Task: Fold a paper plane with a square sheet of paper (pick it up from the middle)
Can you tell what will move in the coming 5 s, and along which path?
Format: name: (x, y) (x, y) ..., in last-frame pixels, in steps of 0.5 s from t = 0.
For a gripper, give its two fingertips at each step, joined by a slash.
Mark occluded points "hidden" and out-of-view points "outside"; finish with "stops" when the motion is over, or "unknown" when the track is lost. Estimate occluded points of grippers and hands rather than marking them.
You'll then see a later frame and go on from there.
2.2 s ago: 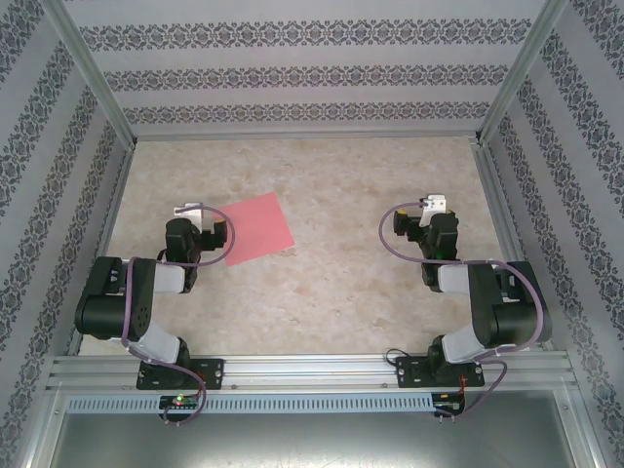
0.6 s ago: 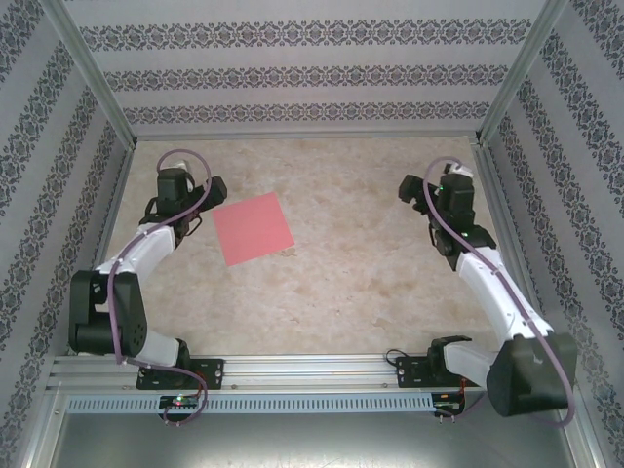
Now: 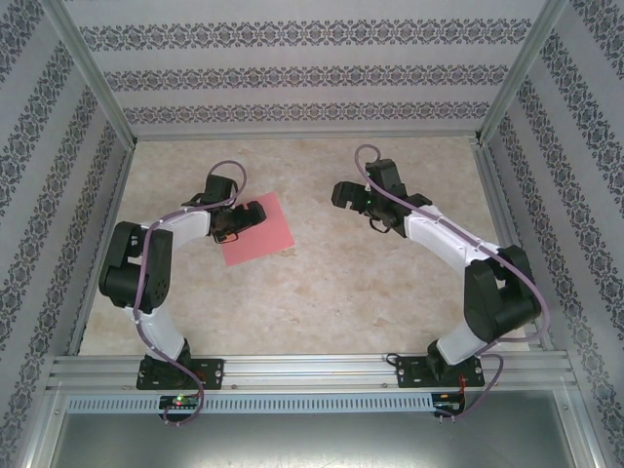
pink square paper sheet: (253, 228) (287, 240) (308, 248) (308, 248) (308, 248) (308, 248) (309, 247) (306, 243) (281, 224) stops
robot's left gripper: (235, 230)/(261, 218) (283, 242)/(307, 231) (243, 212)/(266, 193) (206, 217)/(232, 198) (207, 219)/(233, 200) (207, 220)/(233, 201) (207, 220)/(233, 201) (212, 227)/(237, 207) (242, 240)/(256, 219) (264, 232)/(268, 219) (270, 225)/(272, 218)
robot's right gripper: (340, 194)/(370, 203) (339, 200)/(369, 209) (313, 217)/(344, 222) (292, 240)/(322, 238) (291, 248)/(321, 244) (293, 251)/(321, 247) (296, 251)/(322, 247) (304, 247)/(315, 247) (284, 222)/(290, 226) stops

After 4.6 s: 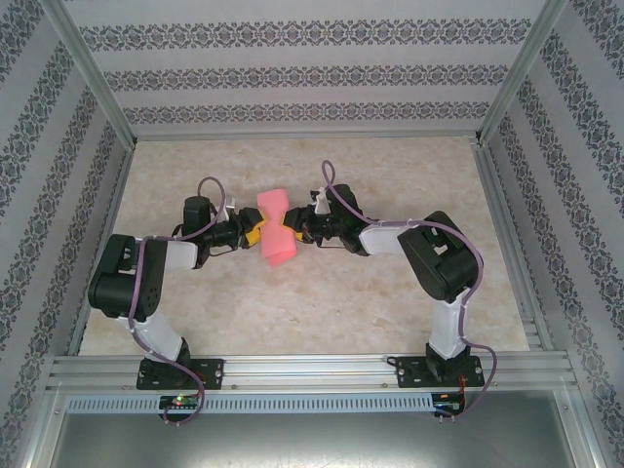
pink square paper sheet: (277, 227) (280, 228) (292, 234) (309, 243) (310, 246) (311, 250) stops
robot's left gripper: (265, 230)/(268, 219) (272, 224)/(273, 219) (281, 227)/(281, 227) (300, 234)/(300, 234) (305, 245)/(305, 245) (301, 251)/(303, 249) (270, 232)/(285, 219) (245, 233)/(270, 220) (247, 232)/(272, 220) (256, 236)/(278, 224) (264, 241)/(282, 231)
robot's right gripper: (281, 223)/(286, 229) (285, 223)/(290, 230) (297, 228)/(306, 239) (316, 226)/(335, 238) (321, 240)/(337, 249) (318, 248)/(331, 254) stops

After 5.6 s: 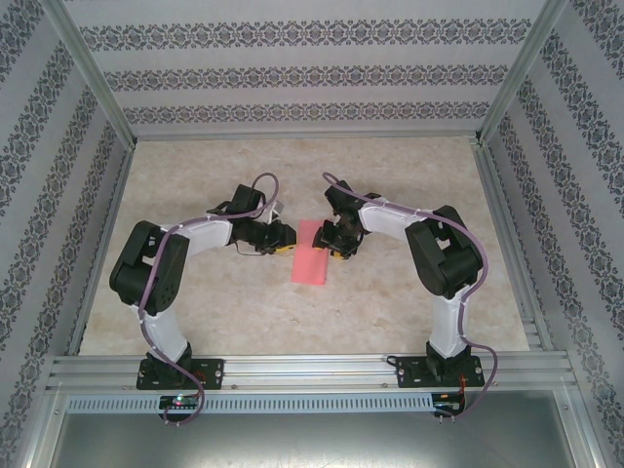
robot's left gripper: (293, 247)/(299, 244) (305, 249)/(305, 248) (302, 253)/(303, 253) stops
robot's right gripper: (320, 252)/(334, 258) (320, 253)/(334, 258) (320, 253)/(334, 258) (319, 249)/(337, 256) (322, 242)/(333, 245) (313, 248)/(313, 248) (311, 253)/(311, 253) (316, 254)/(316, 254) (338, 258)/(338, 258) (310, 247)/(310, 247) (331, 249)/(331, 249)

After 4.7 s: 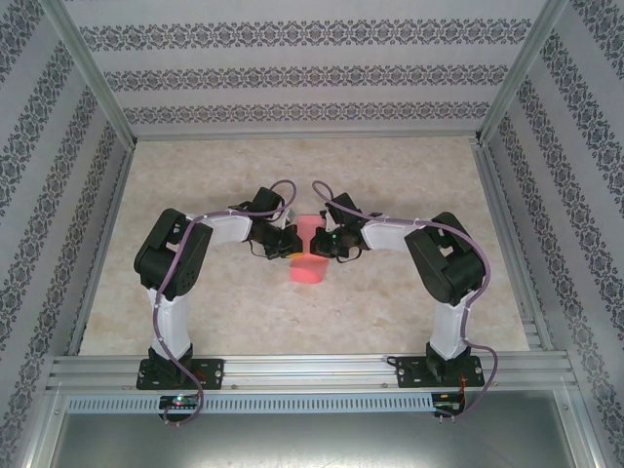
robot's right gripper: (313, 251)/(313, 251) (337, 244)/(337, 244) (317, 242)/(317, 242) (342, 231)/(342, 231) (320, 232)/(320, 232) (347, 216)/(347, 216) (323, 242)/(323, 242) (315, 263)/(315, 263) (330, 279)/(330, 279) (309, 269)/(309, 269) (320, 282)/(320, 282)

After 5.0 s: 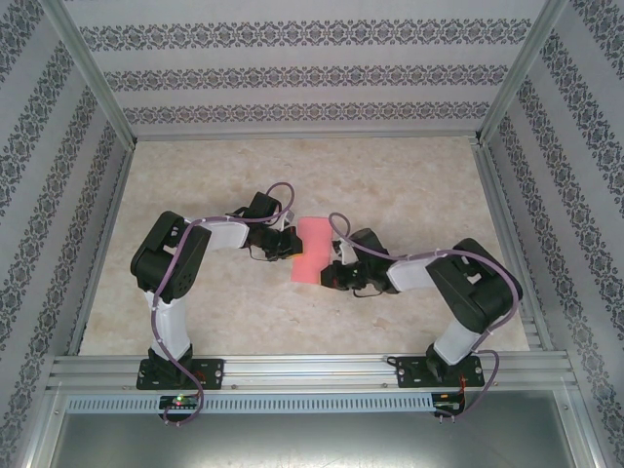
robot's left gripper: (301, 257)/(301, 257) (299, 251)/(300, 251) (293, 245)/(294, 245) (307, 253)/(310, 252) (314, 263)/(315, 263) (313, 264)/(313, 264) (312, 264)/(313, 264) (312, 265)/(313, 264) (314, 263)/(315, 263) (320, 255)/(320, 255) (320, 259)/(320, 259)
robot's right gripper: (320, 282)/(320, 282) (330, 261)/(330, 261) (314, 236)/(314, 236) (321, 240)/(321, 240) (318, 245)/(318, 245) (317, 243)/(317, 243) (321, 236)/(321, 236) (331, 216)/(331, 216) (320, 234)/(320, 234) stops

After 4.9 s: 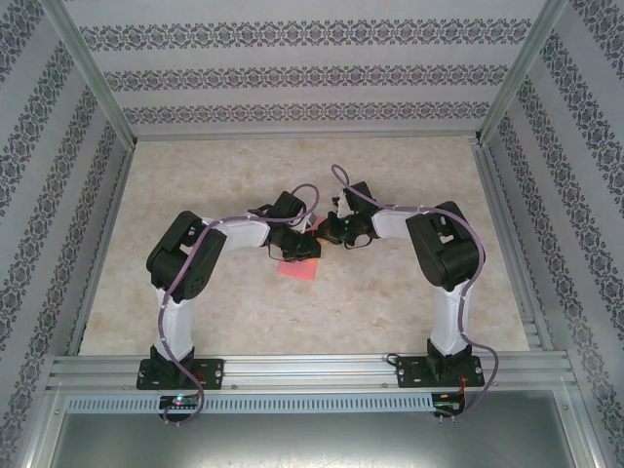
robot's left gripper: (320, 258)/(320, 257) (316, 265)/(317, 265) (312, 278)/(313, 277) (308, 261)/(312, 261) (246, 252)/(273, 242) (255, 257)/(283, 245) (269, 269)/(294, 256) (274, 274)/(297, 261) (279, 272)/(299, 261) (283, 268)/(301, 259) (288, 263)/(300, 256)
robot's right gripper: (317, 237)/(317, 237) (317, 238)/(317, 238) (316, 238)/(316, 238) (316, 233)/(316, 233) (314, 228)/(321, 230) stops

